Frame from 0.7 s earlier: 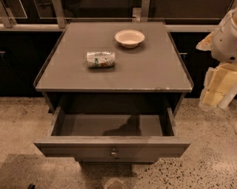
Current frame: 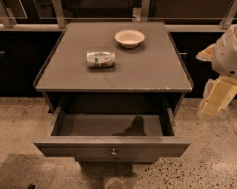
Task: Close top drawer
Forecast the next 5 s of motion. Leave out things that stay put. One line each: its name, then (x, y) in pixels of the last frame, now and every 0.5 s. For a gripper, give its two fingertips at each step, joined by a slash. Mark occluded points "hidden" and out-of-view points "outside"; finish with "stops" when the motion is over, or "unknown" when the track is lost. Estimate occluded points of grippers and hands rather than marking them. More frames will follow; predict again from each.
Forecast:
gray top drawer: (113, 126) (113, 126) (113, 126) (113, 126) (113, 126) (113, 126) (113, 126) (113, 123) (113, 119) (113, 114) (114, 110)
robot gripper with yellow fingers: (197, 57)/(204, 117) (193, 90)/(196, 145) (190, 123)/(187, 174) (187, 137)/(185, 170) (184, 151)/(183, 166) (180, 163)/(180, 167) (171, 161)/(171, 165) (165, 154)/(165, 158) (159, 148)/(160, 152) (151, 139)/(152, 142) (146, 133)/(147, 137)

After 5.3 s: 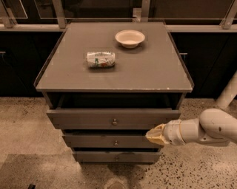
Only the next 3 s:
robot gripper with yellow fingers: (146, 134)/(147, 137) (148, 127)/(149, 130) (146, 120)/(147, 123) (146, 122)/(147, 125) (149, 127)/(150, 131) (155, 139)/(156, 142) (155, 141)/(156, 144)

